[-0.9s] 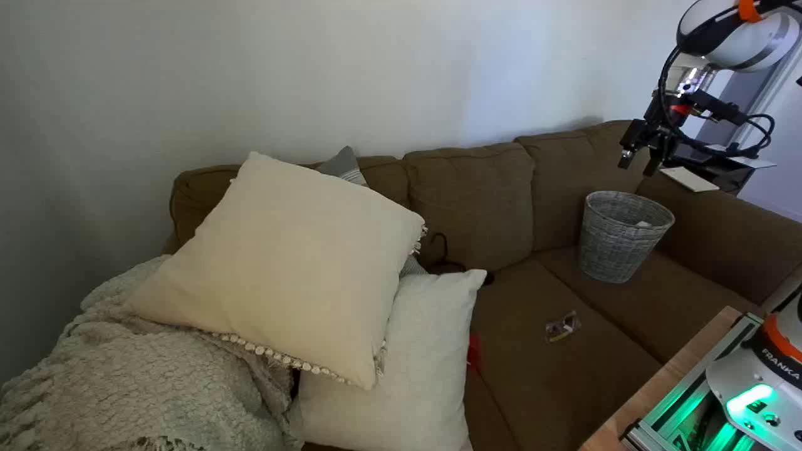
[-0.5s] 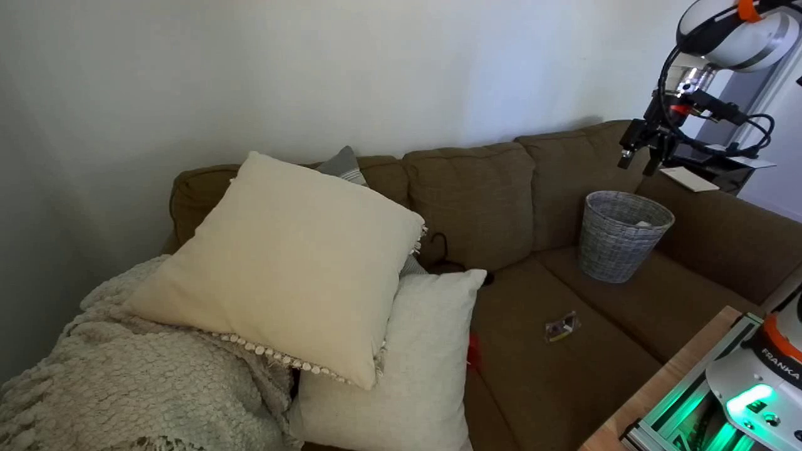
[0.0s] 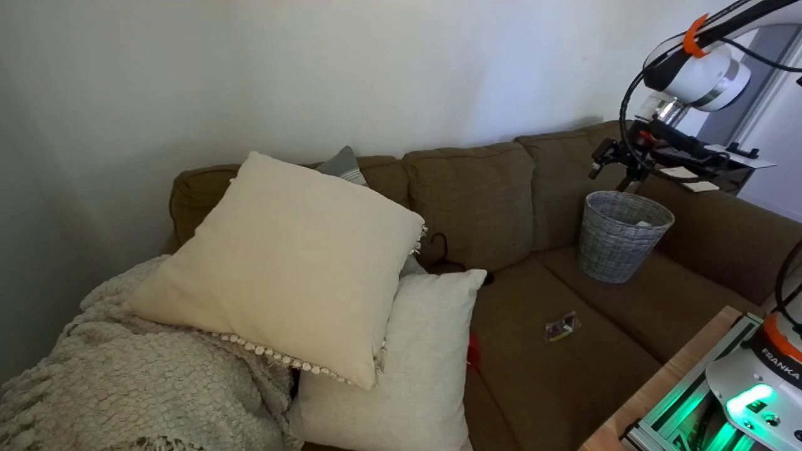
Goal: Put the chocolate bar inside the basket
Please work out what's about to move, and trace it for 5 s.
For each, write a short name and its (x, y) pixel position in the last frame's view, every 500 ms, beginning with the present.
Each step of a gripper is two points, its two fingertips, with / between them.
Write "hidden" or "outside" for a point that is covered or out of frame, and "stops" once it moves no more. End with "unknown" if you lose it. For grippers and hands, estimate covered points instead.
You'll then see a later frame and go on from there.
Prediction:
wrapped chocolate bar: (563, 327) (563, 327) (563, 327) (563, 327) (563, 327) (563, 327) (563, 327) (562, 326) (552, 309) (534, 281) (541, 248)
gripper: (618, 192)/(592, 180) (599, 248)/(569, 239) (600, 266)/(568, 257) (586, 277)/(556, 265) (580, 314)/(554, 302) (573, 318)/(551, 311) (578, 319)/(555, 315) (576, 322)/(562, 319) (571, 320)/(569, 320) (538, 276)/(536, 275) (546, 236)/(544, 235)

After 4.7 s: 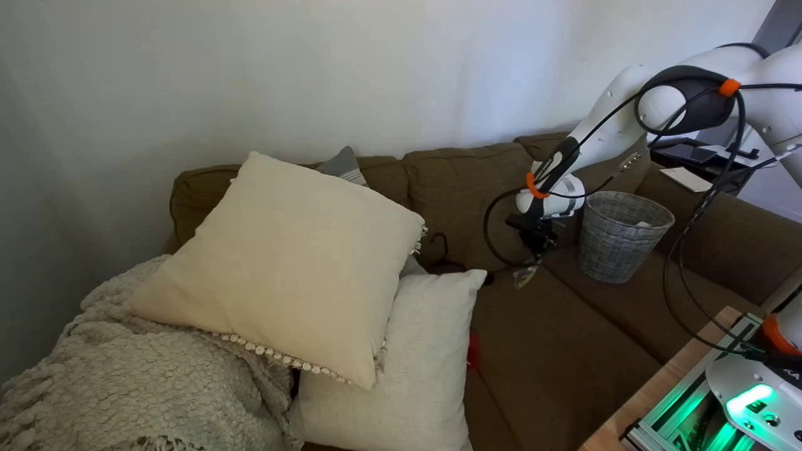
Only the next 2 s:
wrapped chocolate bar: (528, 272) (547, 236) (566, 200) (627, 158) (649, 187)
gripper: (536, 260)/(534, 259) (547, 236)/(545, 235) (580, 189)/(578, 187) (655, 140)/(654, 138) (681, 160)/(678, 153)

